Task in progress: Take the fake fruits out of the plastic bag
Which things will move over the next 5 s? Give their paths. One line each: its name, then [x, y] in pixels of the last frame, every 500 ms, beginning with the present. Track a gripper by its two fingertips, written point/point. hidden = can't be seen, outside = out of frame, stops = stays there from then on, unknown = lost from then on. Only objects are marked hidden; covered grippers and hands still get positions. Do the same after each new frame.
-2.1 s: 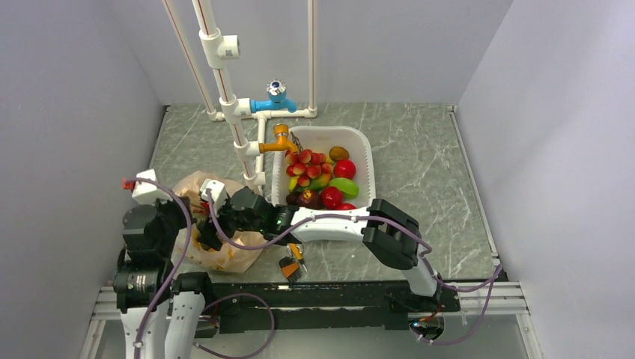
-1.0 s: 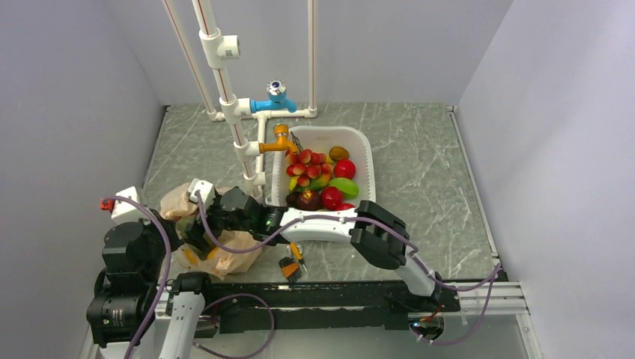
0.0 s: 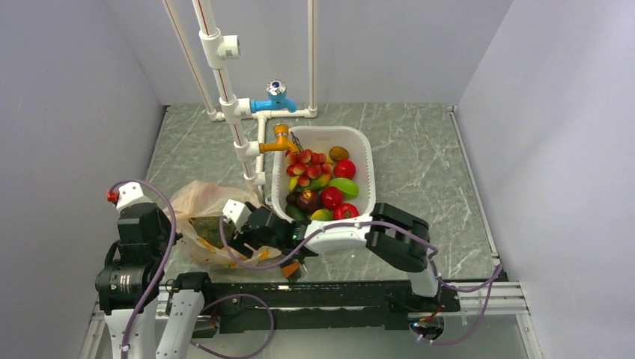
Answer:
robot's left gripper: [165, 226]/[165, 226] [171, 237]/[171, 237] [169, 240]/[169, 240] [178, 238]/[178, 238] [179, 238]/[179, 238] [175, 240]/[175, 240] [174, 238]/[174, 238] [180, 240]/[180, 240] [180, 239]/[180, 239] [177, 237]/[177, 237] [174, 232]/[174, 232]
robot's right gripper: [233, 244]/[244, 222] [196, 231]/[210, 205] [201, 233]/[211, 216] [234, 240]/[246, 220] [199, 230]/[207, 217] [210, 222]/[218, 212] [221, 230]/[233, 209] [229, 231]/[229, 205] [218, 231]/[213, 214] [221, 223]/[221, 222] [221, 225]/[221, 225]

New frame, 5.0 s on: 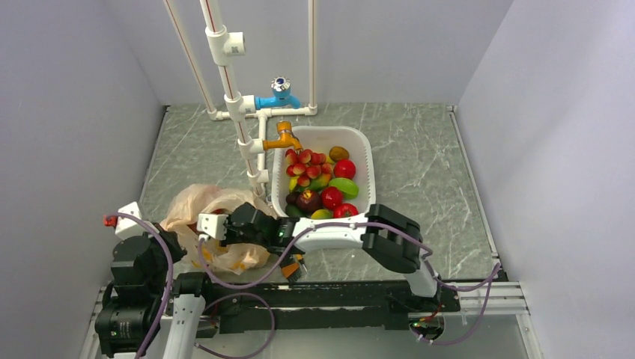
translucent orange plastic bag: [218, 228] [224, 237] [227, 236] [229, 234] stops
green netted melon: hidden [231, 248] [238, 233] [239, 238] [269, 208] [329, 196] [334, 198] stops
small red grape bunch: [198, 228] [205, 234] [204, 232] [205, 229] [219, 228] stops
robot's left gripper: [174, 232]/[174, 232] [180, 228]/[180, 228] [177, 230]/[177, 230] [179, 229]/[179, 229] [189, 231]/[189, 231] stops
robot's right gripper: [221, 225]/[221, 224] [220, 247]/[220, 246] [225, 222]/[225, 221] [222, 227]/[222, 226] [259, 188]/[259, 187] [324, 176]/[324, 175] [318, 185]/[327, 180] [318, 192]/[344, 176] [251, 260]/[255, 231] [227, 242]/[229, 231] [244, 235]/[246, 226]

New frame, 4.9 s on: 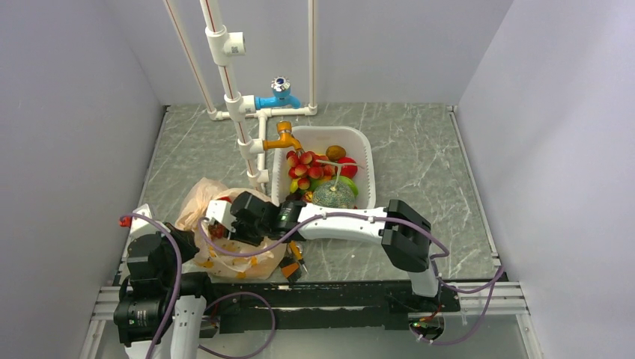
yellow-orange mango: [229, 251] [228, 251] [228, 253] [227, 257] [226, 260] [227, 244] [245, 220] [274, 185] [289, 184] [290, 196] [292, 201]
round red fruit: [221, 208] [223, 216] [225, 218] [225, 220] [228, 223] [228, 217] stops
robot's right gripper: [242, 238]/[244, 229] [251, 258]/[252, 240] [248, 272]/[248, 247] [247, 283]/[247, 257] [250, 280]/[252, 262] [241, 263]/[245, 244] [247, 245]/[254, 225] [268, 202]/[280, 186] [290, 194]/[305, 182] [284, 198]/[305, 181] [276, 209]/[297, 184]

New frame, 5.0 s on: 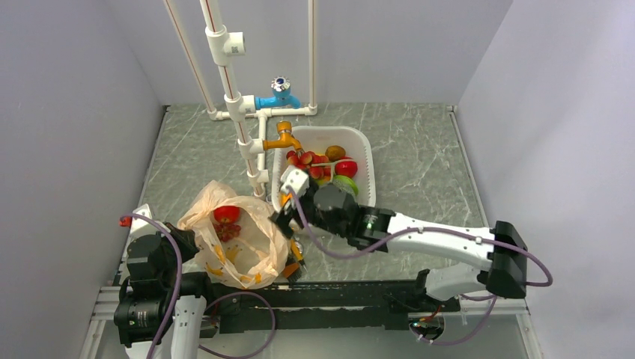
translucent orange plastic bag: [236, 236] [241, 240] [244, 242] [240, 239] [236, 237] [231, 234] [224, 231] [220, 226] [214, 221] stops
round red fruit: [226, 213] [227, 223] [227, 229] [225, 222] [223, 218] [220, 217] [214, 213] hidden hidden hidden [215, 205]
small red grape bunch: [227, 231] hidden hidden [225, 233] [223, 231] [220, 229] [201, 227] [206, 226] [207, 224] [208, 220] [208, 216]
robot's right gripper: [269, 216]/[288, 189] [260, 263]/[263, 252] [280, 276]/[283, 269] [249, 254]/[259, 235] [226, 247]/[242, 220] [215, 227]/[236, 204] [197, 221]/[219, 199] [195, 217]/[217, 197] [194, 212]/[214, 192] [201, 203]/[210, 194] [222, 198]/[223, 197]

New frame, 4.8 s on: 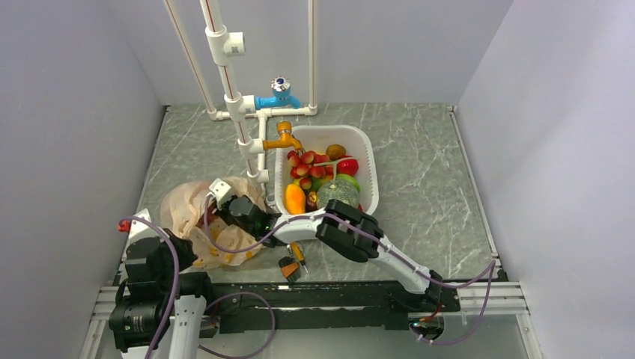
translucent orange plastic bag: [215, 222] [229, 229] [238, 239] [236, 243] [235, 242] [232, 238] [233, 221] [236, 226] [232, 227] [227, 225] [227, 229]
round red fruit: [214, 205] [225, 215] [228, 227] [223, 236] [222, 237] [222, 230] hidden [229, 205] hidden hidden hidden
small red grape bunch: [208, 216] hidden [233, 243] [228, 244] [224, 244] [227, 238] hidden [224, 218] hidden hidden hidden
robot's left gripper: [189, 241]/[189, 241] [216, 209]/[216, 209] [210, 245]/[210, 245] [194, 252]/[194, 252] [192, 251]/[192, 251] [191, 253]/[191, 253] [190, 203]/[190, 203] [213, 202]/[213, 202] [193, 250]/[193, 250] [195, 253]/[195, 253] [176, 254]/[183, 251]
robot's right gripper: [216, 203]/[218, 202] [227, 205]/[230, 201] [220, 232]/[234, 210] [224, 261]/[233, 232] [234, 248]/[240, 233] [235, 219]/[235, 219] [232, 212]/[233, 211] [232, 226]/[234, 222] [221, 240]/[236, 217] [215, 232]/[227, 215] [217, 246]/[229, 222]

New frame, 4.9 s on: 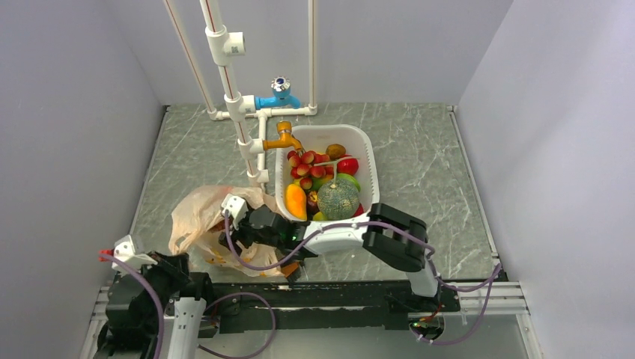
round red fruit: hidden [230, 213] [233, 213] hidden [218, 219] [216, 204] hidden hidden hidden hidden hidden
robot's left gripper: [183, 254]/[185, 253] [156, 246]/[187, 229] [168, 253]/[192, 236] [186, 234]/[194, 228] [181, 245]/[181, 245] [187, 250]/[187, 250] stops
robot's right gripper: [219, 243]/[231, 220] [198, 254]/[202, 239] [203, 261]/[206, 254] [208, 250]/[212, 241] [223, 210]/[234, 201] [211, 244]/[219, 228] [201, 235]/[208, 220] [202, 230]/[212, 212] [212, 221]/[216, 215] [214, 221]/[222, 210] [213, 224]/[224, 207]

